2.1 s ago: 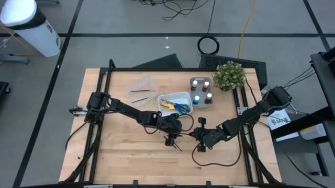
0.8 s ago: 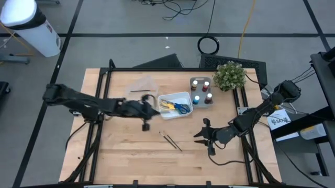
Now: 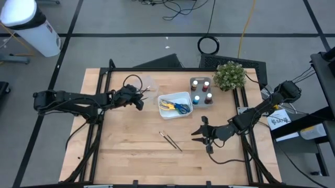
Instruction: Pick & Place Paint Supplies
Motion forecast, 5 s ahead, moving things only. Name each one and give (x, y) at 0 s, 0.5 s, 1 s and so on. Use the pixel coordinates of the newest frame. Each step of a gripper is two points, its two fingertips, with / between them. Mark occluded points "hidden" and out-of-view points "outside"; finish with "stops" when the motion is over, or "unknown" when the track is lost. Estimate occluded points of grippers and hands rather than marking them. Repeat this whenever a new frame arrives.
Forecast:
robot's left gripper: (143, 95)/(143, 95) (139, 93)/(142, 95) (150, 89)/(153, 93) (153, 95)/(155, 100) (153, 99)/(155, 104) (154, 102)/(155, 106) (154, 102)/(155, 106) (154, 109)/(154, 114) (158, 124)/(158, 132) (167, 135)/(166, 142) (169, 135)/(169, 136)
robot's right gripper: (191, 139)/(191, 135) (191, 139)/(191, 135) (187, 140)/(187, 136) (172, 152)/(172, 143) (171, 146)/(172, 138) (175, 147)/(176, 141) (183, 149)/(183, 144) (187, 145)/(187, 143) (185, 147)/(185, 145) stops

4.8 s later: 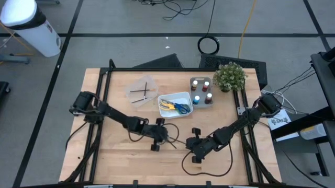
black paintbrush with tan bristles: (177, 140) (177, 140) (177, 140) (179, 140) (184, 139) (184, 139) (185, 140) (185, 142) (182, 143) (179, 142) (177, 141)
robot's left gripper: (168, 136)/(168, 139) (166, 135)/(166, 135) (166, 136)/(166, 136) (167, 137)/(167, 137) (167, 137)/(167, 137) (167, 137)/(167, 137) (167, 137)/(167, 137) (171, 137)/(171, 137) (176, 140)/(175, 144) (175, 137)/(174, 146) (175, 137)/(174, 143)
robot's right gripper: (186, 148)/(186, 146) (186, 147)/(186, 146) (186, 147)/(186, 146) (186, 147)/(186, 146) (189, 144)/(189, 143) (193, 144)/(193, 140) (197, 142)/(197, 141) (194, 142)/(194, 142) (190, 144)/(190, 144) (188, 142)/(188, 142) (186, 142)/(186, 142)

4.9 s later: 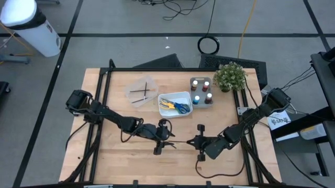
black paintbrush with tan bristles: (177, 142) (178, 141) (175, 134) (146, 104) (146, 97) (146, 92) stops
black paintbrush with silver ferrule: (166, 142) (166, 142) (166, 142) (166, 142) (166, 142) (166, 142) (166, 142) (166, 141) (169, 138) (172, 137) (173, 137)
robot's left gripper: (175, 136)/(174, 144) (176, 141)/(175, 141) (173, 134)/(173, 134) (148, 106)/(149, 106) (138, 93)/(139, 94) (144, 100)/(146, 104) (157, 127)/(157, 133) (159, 133)/(159, 137) stops
robot's right gripper: (187, 142)/(187, 142) (187, 143)/(187, 142) (189, 151)/(189, 145) (191, 153)/(190, 146) (189, 151)/(188, 144) (189, 151)/(188, 144) (186, 155)/(185, 148) (184, 158)/(183, 151) (184, 157)/(182, 151) (180, 141)/(181, 136) (182, 143)/(183, 138)

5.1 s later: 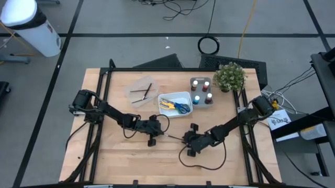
black paintbrush with silver ferrule: (173, 137) (173, 137) (171, 143) (167, 145) (165, 144) (165, 144) (167, 139) (147, 102) (143, 91) (144, 96) (144, 97)
robot's left gripper: (159, 135)/(159, 135) (159, 135)/(159, 135) (161, 137)/(161, 138) (162, 139)/(160, 146) (162, 140)/(160, 148) (161, 144)/(161, 145) (160, 138)/(160, 139) (146, 105)/(146, 105) (138, 95)/(138, 95) (139, 97)/(141, 99) (139, 101)/(138, 104)
robot's right gripper: (182, 142)/(182, 138) (181, 142)/(181, 142) (180, 144)/(180, 144) (177, 147)/(177, 147) (175, 146)/(175, 146) (175, 146)/(175, 146) (179, 150)/(179, 144) (185, 155)/(183, 147) (184, 153)/(182, 146) (184, 154)/(182, 147) (195, 144)/(193, 137)

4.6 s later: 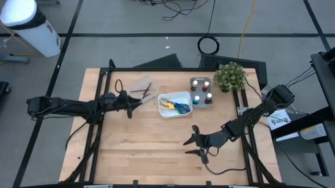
robot's left gripper: (141, 100)/(142, 103) (136, 102)/(136, 105) (128, 109)/(127, 113) (128, 116)/(126, 120) (131, 114)/(129, 118) stops
robot's right gripper: (184, 153)/(182, 146) (199, 141)/(197, 133) (211, 129)/(209, 123) (216, 131)/(213, 125) (215, 135)/(212, 129) (214, 130)/(212, 124) stops

